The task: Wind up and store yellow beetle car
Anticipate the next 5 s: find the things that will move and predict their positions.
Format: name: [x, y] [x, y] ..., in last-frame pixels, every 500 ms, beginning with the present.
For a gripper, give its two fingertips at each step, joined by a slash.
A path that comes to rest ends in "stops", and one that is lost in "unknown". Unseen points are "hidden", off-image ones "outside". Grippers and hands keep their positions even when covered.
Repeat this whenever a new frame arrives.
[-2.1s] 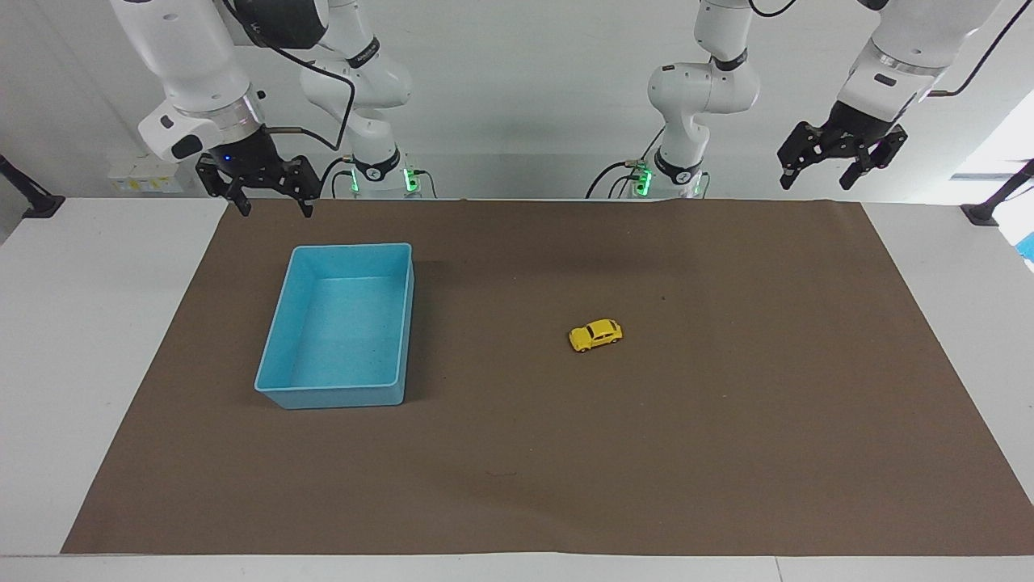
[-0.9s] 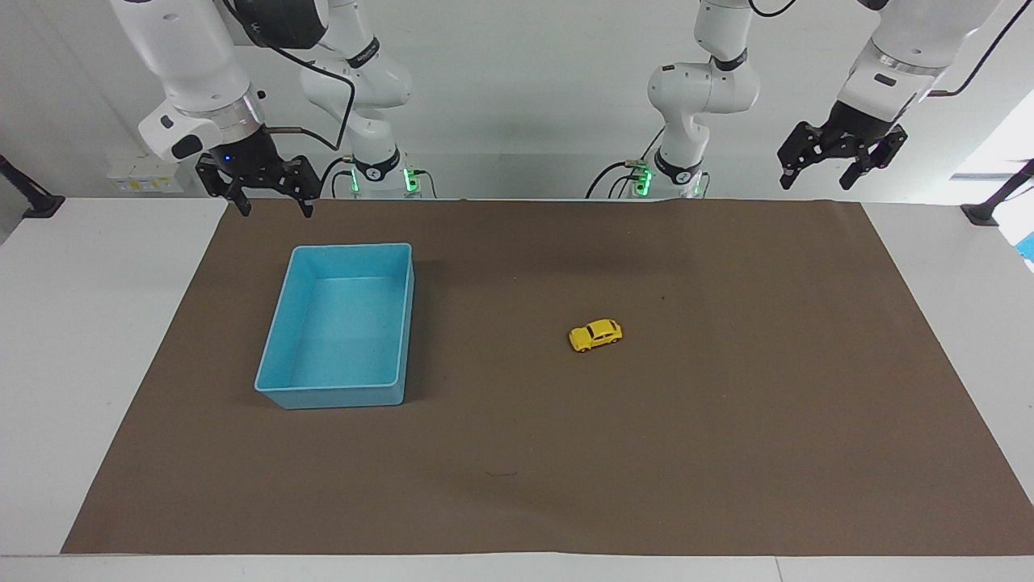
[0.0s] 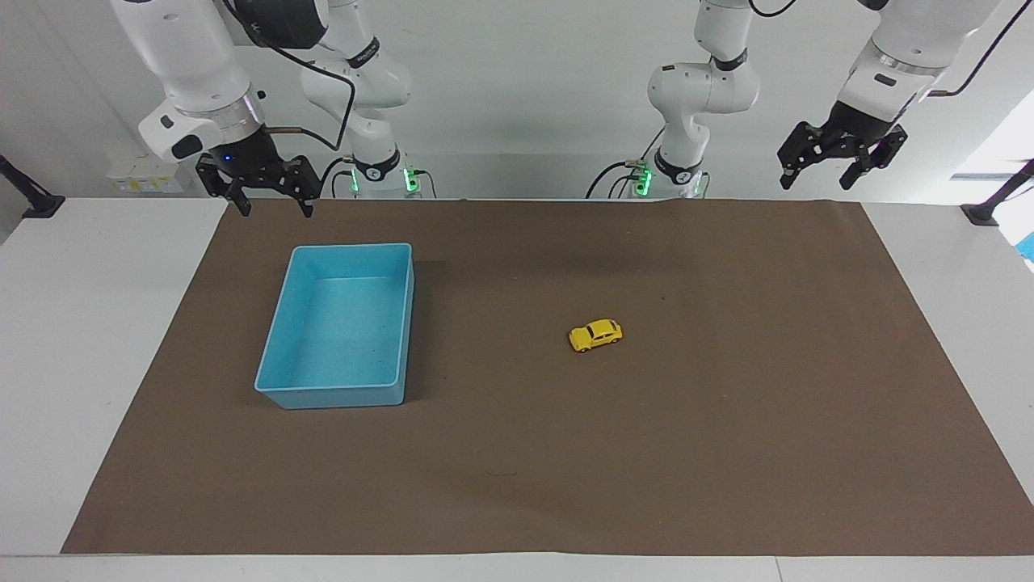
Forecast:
robot's left gripper: [789, 184]/[845, 184] [789, 184]/[845, 184] [789, 184]/[845, 184] [789, 184]/[845, 184] [789, 184]/[845, 184] [787, 184]/[842, 184] [772, 195]/[818, 182] [748, 222]/[782, 197] [739, 245]/[759, 213] [738, 265]/[736, 226] [737, 278]/[721, 238]

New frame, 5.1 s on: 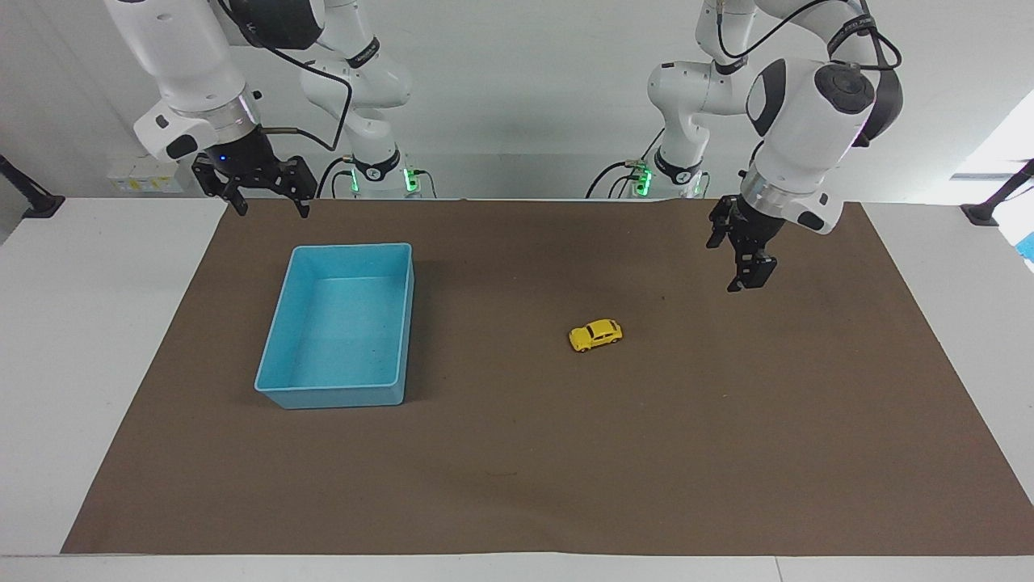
yellow beetle toy car: [596, 335] [596, 335] [596, 335] [596, 335] [596, 334] [596, 331] [616, 327] [645, 325] [648, 325] [581, 339] [513, 353]
robot's left gripper: [735, 288]/[715, 248] [677, 324]/[651, 287] [643, 348]/[612, 317] [615, 346]/[588, 314] [604, 346]/[584, 319] [599, 342]/[590, 325] [619, 338]/[610, 322] [652, 336]/[643, 319] [657, 339]/[646, 319] [667, 348]/[647, 312] [672, 348]/[653, 310]

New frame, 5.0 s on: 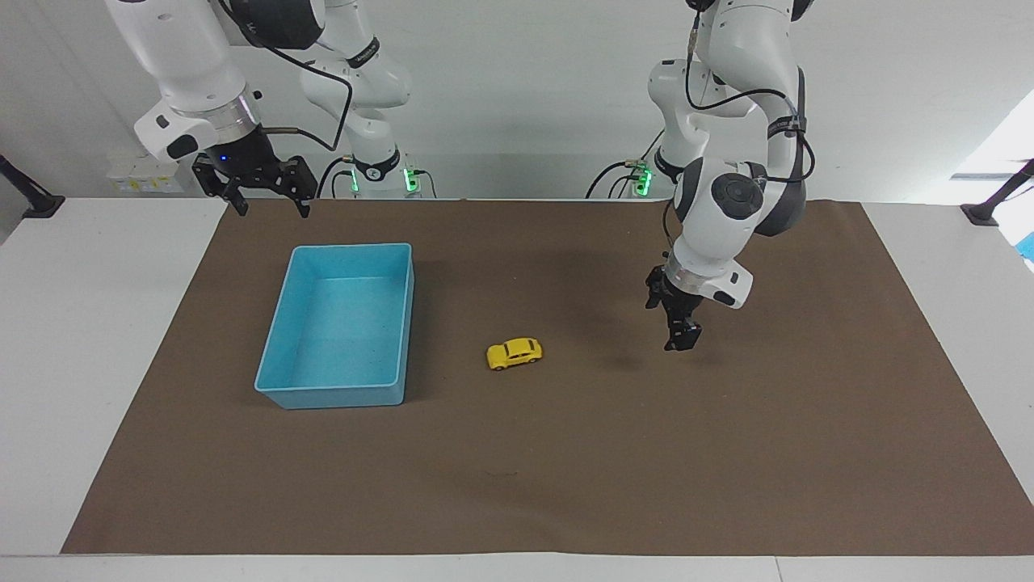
yellow beetle toy car: [514, 352] [438, 372] [438, 372] [438, 372] [438, 372] [438, 372] [438, 372] [452, 363] [463, 354] [436, 340] [368, 336]
robot's left gripper: [671, 348]/[653, 310] [672, 350]/[663, 311] [669, 352]/[671, 315] [663, 353]/[681, 321] [663, 350]/[694, 327] [689, 324]/[733, 313] [714, 292]/[763, 290] [762, 265]/[812, 266] [779, 241]/[832, 243] [785, 204]/[839, 207] [784, 204]/[838, 206]
robot's right gripper: [245, 211]/[303, 213] [263, 240]/[319, 240] [316, 274]/[362, 290] [355, 294]/[386, 324] [401, 314]/[417, 353] [437, 339]/[441, 379] [441, 352]/[442, 391] [439, 362]/[441, 382] [464, 347]/[469, 367] [436, 330]/[451, 347] [361, 325]/[387, 335]

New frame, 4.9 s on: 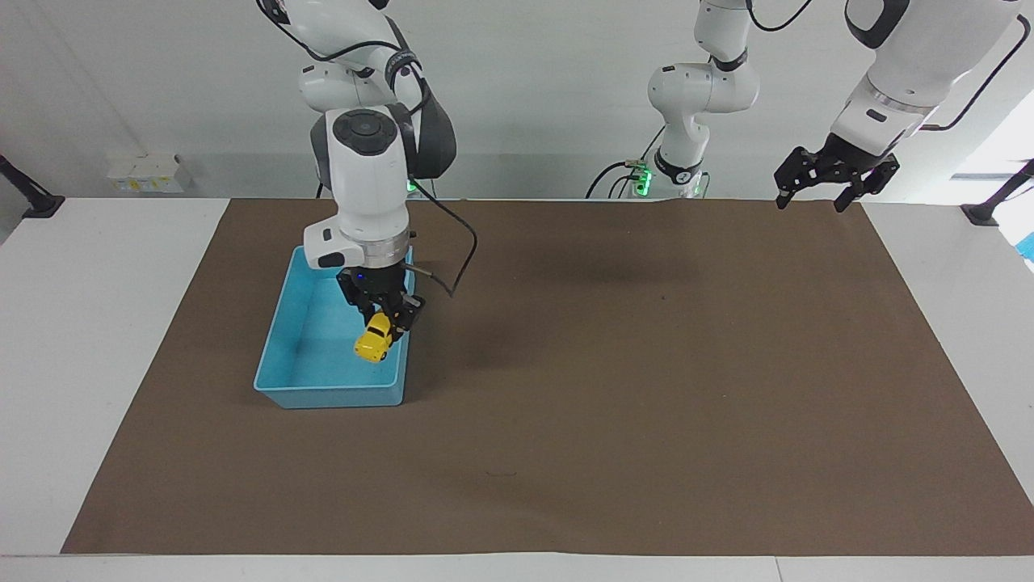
yellow beetle toy car: [375, 336] [351, 329] [340, 319] [351, 314] stops
robot's right gripper: [370, 325]/[394, 336] [330, 324]/[358, 325] [332, 312]/[357, 311] [342, 310]/[365, 309] [344, 313]/[366, 312] [329, 312]/[372, 310] [297, 312]/[342, 312] [255, 308]/[304, 310] [245, 295]/[296, 299] [240, 261]/[294, 269] [228, 217]/[282, 226]

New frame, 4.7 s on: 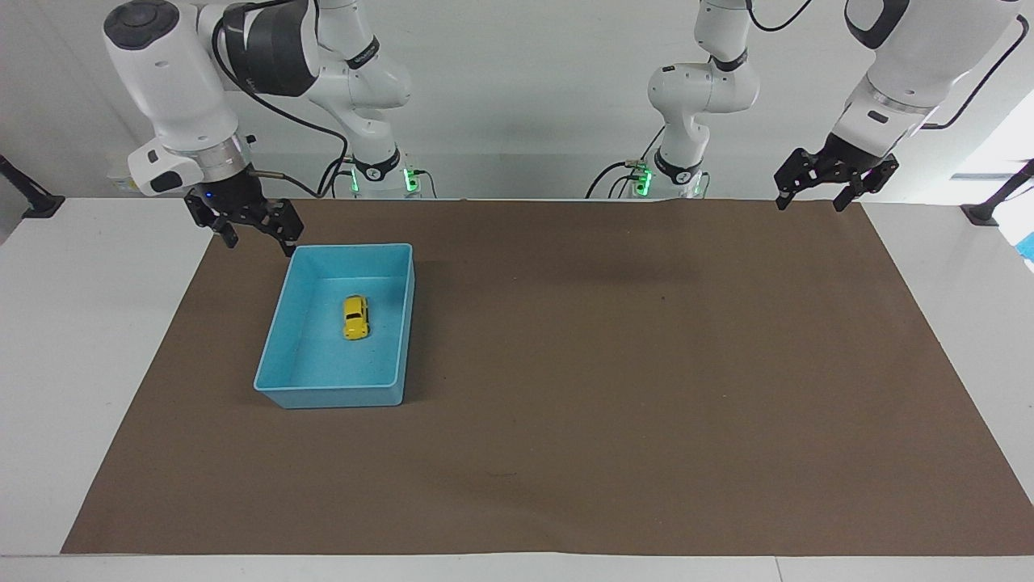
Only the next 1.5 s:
robot's right gripper: [234, 243]/[288, 251] [224, 202]/[279, 210] stops

